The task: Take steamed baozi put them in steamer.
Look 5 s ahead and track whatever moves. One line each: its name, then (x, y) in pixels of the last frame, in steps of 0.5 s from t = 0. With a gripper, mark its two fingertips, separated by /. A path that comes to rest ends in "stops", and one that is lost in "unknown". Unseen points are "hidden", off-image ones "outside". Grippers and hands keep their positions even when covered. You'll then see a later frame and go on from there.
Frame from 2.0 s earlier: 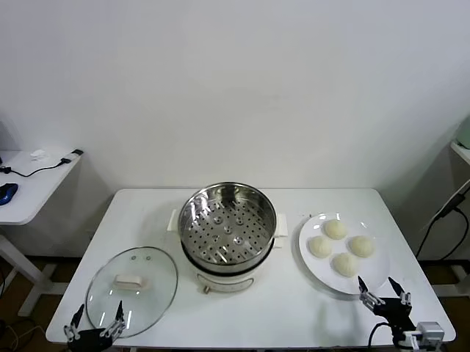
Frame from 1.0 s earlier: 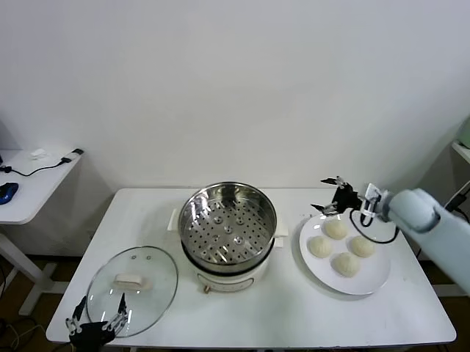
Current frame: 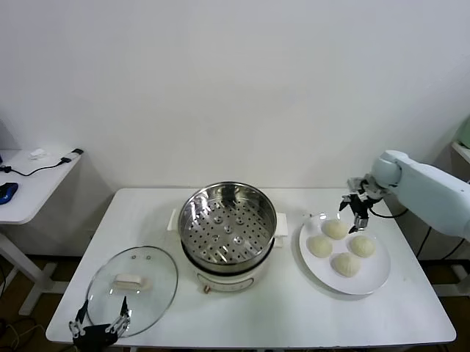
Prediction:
white baozi: (336, 229) (334, 229) (333, 228) (335, 217) (277, 189) (236, 198) (231, 205) (228, 208) stops
robot's right gripper: (343, 212)/(350, 235) (338, 217)/(343, 239) (339, 219)/(342, 237) (332, 197)/(337, 215) (258, 162)/(273, 181) (227, 193)/(250, 203) (221, 199)/(242, 207) (218, 191)/(243, 201) (277, 159)/(296, 180) (323, 206)/(331, 231) (329, 230)/(331, 254)

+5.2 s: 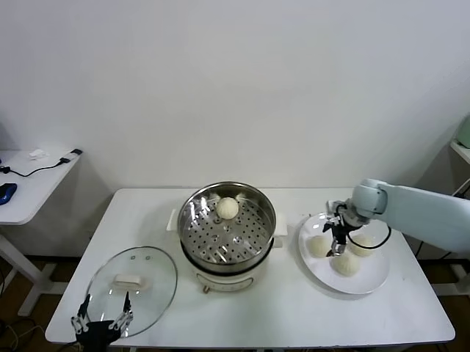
white baozi: (319, 246) (319, 240) (308, 216) (262, 190) (216, 204) (211, 216) (206, 227) stops
robot's left gripper: (88, 295)/(126, 292) (87, 296)/(125, 292) (89, 294)/(127, 291) (92, 290)/(130, 288) (91, 291)/(129, 289) (95, 291)/(132, 289) (98, 290)/(136, 288) (100, 287)/(137, 285) (95, 290)/(133, 287) stops
robot's right gripper: (326, 232)/(327, 256) (322, 235)/(322, 254) (314, 195)/(316, 214) (242, 177)/(243, 199) (218, 203)/(216, 224) (210, 216)/(209, 236) (212, 199)/(212, 226) (290, 176)/(297, 202) (349, 222)/(357, 248) (352, 247)/(357, 273) (350, 252)/(352, 274)

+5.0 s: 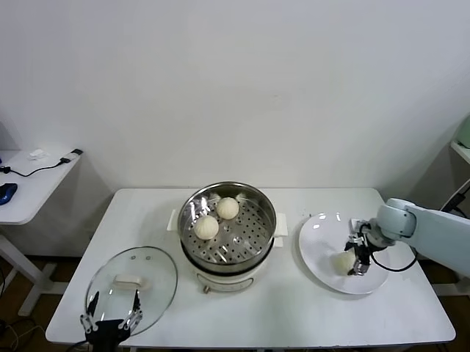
white baozi: (345, 263) (336, 238) (285, 202) (244, 212) (225, 252) stops
white baozi: hidden (361, 246) (361, 246) (361, 246) (361, 246) (361, 246) (361, 246) (361, 246) (361, 246) (360, 246) (341, 224)
robot's right gripper: (350, 252)/(352, 274) (341, 235)/(342, 251) (271, 171)/(281, 188) (228, 219)/(247, 229) (216, 249)/(235, 255) (213, 230)/(243, 240) (299, 174)/(320, 196) (359, 207)/(370, 232) (369, 227)/(375, 252) (365, 233)/(368, 253) (362, 228)/(364, 244)

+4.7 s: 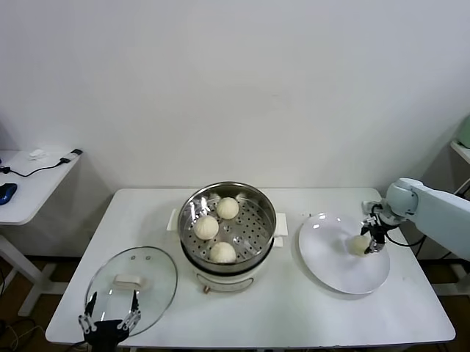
white baozi: (360, 246) (328, 210) (285, 183) (253, 210) (250, 227) stops
robot's left gripper: (95, 293)/(133, 290) (97, 291)/(135, 289) (96, 288)/(135, 285) (93, 287)/(132, 284) (94, 287)/(133, 284) (93, 287)/(132, 284) (87, 276)/(127, 273) (79, 268)/(120, 266) (65, 263)/(107, 265) (99, 282)/(119, 295) (111, 277)/(122, 292)
robot's right gripper: (366, 235)/(369, 253) (350, 209)/(352, 225) (280, 171)/(282, 189) (256, 204)/(255, 222) (257, 219)/(256, 237) (254, 200)/(253, 226) (270, 139)/(256, 161) (340, 139)/(316, 152) (376, 220)/(349, 224) (393, 262)/(362, 261) (399, 273)/(367, 271)

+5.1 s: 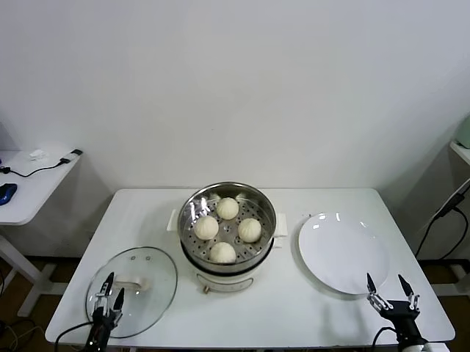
glass lid with white handle: (131, 292) (131, 292) (131, 292) (120, 270) (109, 248) (138, 232) (192, 220) (227, 216) (230, 221) (227, 224) (227, 224)
robot's left gripper: (112, 274)/(123, 289) (116, 264)/(123, 277) (121, 272)/(123, 275) (115, 269)/(116, 270) (85, 233)/(87, 235) (121, 204)/(122, 206) (179, 195)/(180, 197) (212, 189)/(213, 191) (218, 196)/(218, 198) (216, 199)/(216, 201) (217, 201)/(217, 203)
robot's right gripper: (400, 275)/(368, 273) (403, 279)/(371, 276) (401, 281)/(369, 278) (397, 281)/(365, 279) (393, 279)/(360, 277) (384, 274)/(352, 274) stops

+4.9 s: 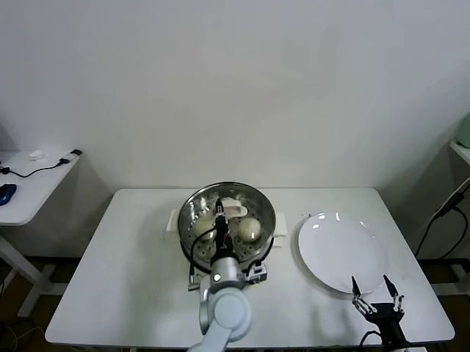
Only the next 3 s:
robot's left gripper: (216, 200)/(217, 202) (218, 195)/(221, 206) (216, 192)/(226, 213) (173, 194)/(202, 209) (102, 238)/(136, 238) (94, 268)/(127, 265) (94, 274)/(127, 271)
robot's right gripper: (385, 275)/(353, 276) (382, 273)/(350, 275) (376, 273)/(345, 275) (374, 263)/(343, 264) (378, 263)/(347, 262) (378, 265)/(347, 265) (379, 266)/(348, 267)

